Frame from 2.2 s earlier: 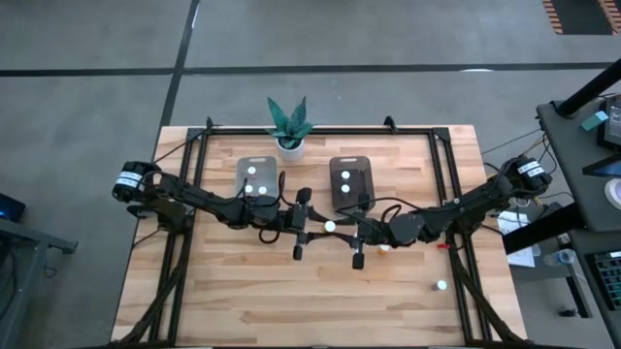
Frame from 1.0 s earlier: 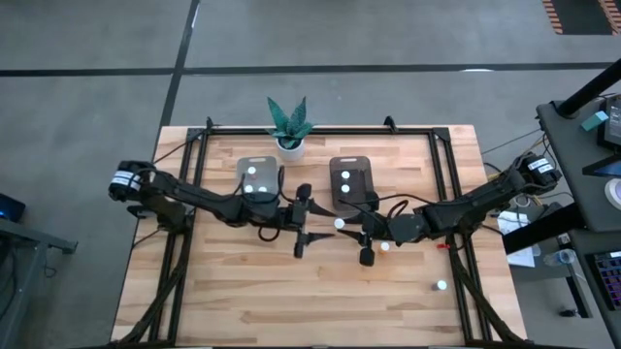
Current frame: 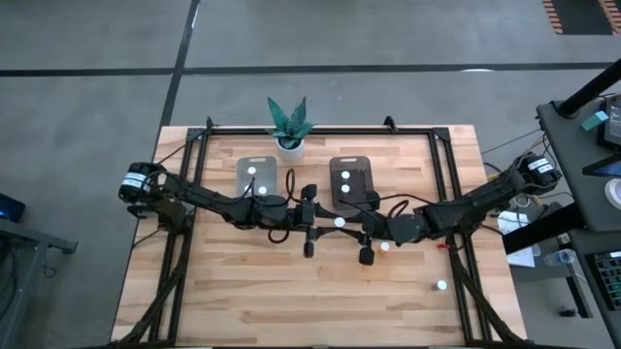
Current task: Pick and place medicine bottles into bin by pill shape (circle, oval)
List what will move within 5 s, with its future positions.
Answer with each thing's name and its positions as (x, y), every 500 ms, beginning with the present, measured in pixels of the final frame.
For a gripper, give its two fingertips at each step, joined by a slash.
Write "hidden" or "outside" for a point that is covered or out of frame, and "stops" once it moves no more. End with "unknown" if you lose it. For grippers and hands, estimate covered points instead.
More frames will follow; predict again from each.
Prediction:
white-capped orange pill bottle: (340, 223) (337, 217) (312, 200) (277, 175) (266, 163) (267, 162) hidden hidden (264, 173) stops
robot's left gripper: (342, 219)/(342, 226) (341, 217)/(341, 223) (321, 197)/(322, 203) (273, 170)/(277, 174) (262, 158)/(267, 161) (264, 160)/(269, 163) (263, 161)/(270, 164) (263, 159)/(270, 163) (267, 155)/(274, 160) (276, 169)/(280, 176) (279, 176)/(281, 183)
robot's right gripper: (337, 228)/(338, 222) (337, 231)/(339, 218) (345, 219)/(348, 203) (343, 207)/(348, 192) (344, 198)/(350, 184) (345, 195)/(351, 182) (345, 195)/(351, 182) (345, 195)/(351, 182) (346, 200)/(351, 187) (348, 229)/(351, 217) (353, 239)/(358, 228)

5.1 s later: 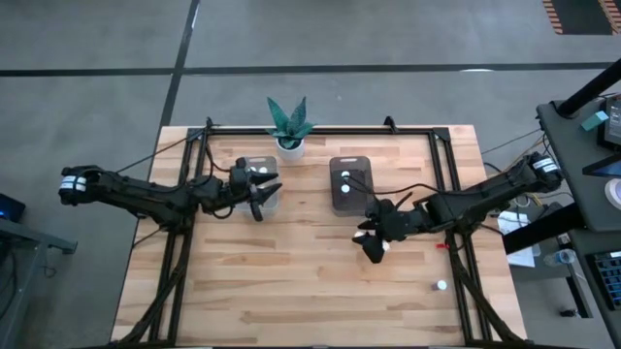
white pill bottle: (359, 237) hidden hidden hidden hidden hidden hidden hidden hidden hidden (299, 214)
robot's left gripper: (278, 175)/(281, 183) (277, 172)/(280, 180) (270, 165)/(273, 174) (269, 166)/(273, 175) (269, 166)/(273, 175) (269, 166)/(273, 175) (273, 171)/(276, 180) (291, 197)/(290, 207) (294, 211)/(292, 220) stops
robot's right gripper: (352, 240)/(357, 229) (355, 241)/(363, 229) (356, 249)/(364, 238) (355, 247)/(364, 237) (355, 244)/(363, 234) (355, 243)/(360, 237) (354, 241)/(358, 235) (326, 242)/(329, 236) (309, 229)/(311, 223) (299, 222)/(301, 215) (297, 216)/(299, 209)

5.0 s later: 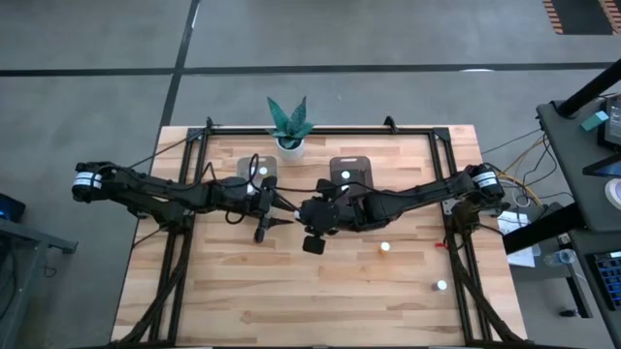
white pill bottle: (299, 214) (296, 213) (297, 213) (293, 216) (292, 216) (294, 216) (297, 216) (299, 216) (318, 220) stops
robot's left gripper: (295, 212)/(293, 221) (296, 212)/(295, 219) (297, 211)/(296, 217) (297, 215)/(295, 221) (297, 215)/(295, 222) (299, 214)/(298, 221) (303, 215)/(302, 221) (303, 212)/(301, 224) (303, 214)/(300, 228) (313, 217)/(311, 230) (325, 216)/(323, 229)
robot's right gripper: (297, 216)/(299, 209) (293, 216)/(295, 208) (295, 222)/(299, 207) (300, 226)/(304, 211) (292, 221)/(296, 208) (293, 218)/(296, 208) (293, 216)/(295, 210) (294, 218)/(296, 211) (316, 223)/(317, 217) stops

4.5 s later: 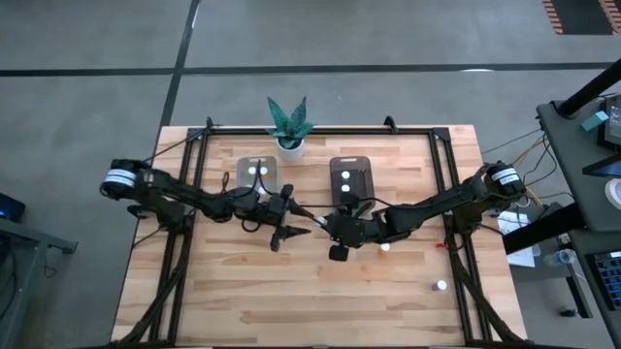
white pill bottle: (321, 221) (320, 221) (319, 221) (318, 220) (298, 208) (263, 191) (259, 194) stops
robot's left gripper: (313, 217)/(311, 230) (325, 216)/(323, 229) (325, 215)/(324, 225) (324, 216)/(324, 223) (306, 205)/(307, 212) (265, 185)/(267, 190) (261, 191)/(264, 196) (259, 191)/(263, 197) (260, 189)/(265, 197) (269, 184)/(274, 194) (270, 183)/(275, 193)
robot's right gripper: (320, 225)/(321, 220) (318, 225)/(320, 219) (317, 225)/(319, 219) (316, 226)/(318, 217) (319, 222)/(324, 206) (323, 222)/(328, 206) (323, 220)/(328, 205) (323, 220)/(328, 205) (325, 221)/(330, 206) (343, 247)/(349, 234) (383, 278)/(392, 267)

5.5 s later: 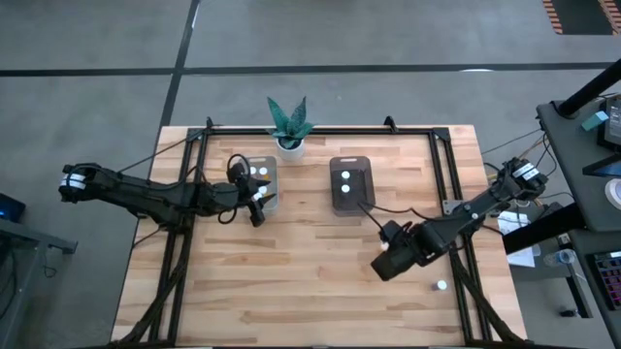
white-capped orange pill bottle: (383, 248) hidden hidden hidden hidden (341, 239) (337, 232) stops
robot's left gripper: (270, 183)/(275, 193) (270, 183)/(275, 193) (270, 183)/(275, 193) (270, 183)/(275, 193) (278, 195)/(281, 206) (302, 216)/(302, 228) (326, 225)/(326, 237) (336, 229)/(337, 240) (336, 232)/(336, 237) stops
robot's right gripper: (385, 262)/(396, 253) (381, 253)/(392, 245) (379, 252)/(389, 244) (380, 251)/(386, 246) (370, 248)/(375, 244) (338, 241)/(341, 235) (335, 235)/(338, 229) (336, 235)/(338, 229) (334, 235)/(337, 227) (344, 234)/(347, 220) (338, 246)/(341, 231)

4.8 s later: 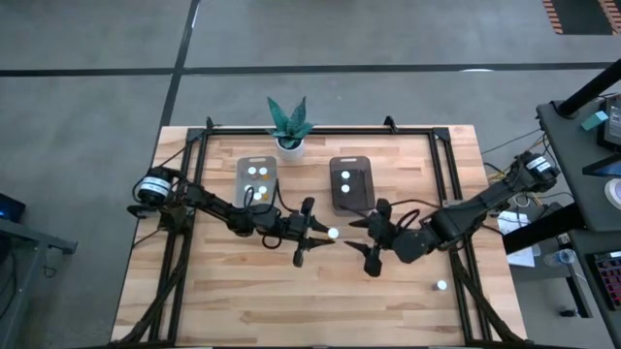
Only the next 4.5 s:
robot's right gripper: (345, 241)/(349, 226) (331, 245)/(334, 231) (329, 240)/(332, 230) (330, 237)/(331, 232) (331, 237)/(332, 232) (341, 241)/(342, 236) stops

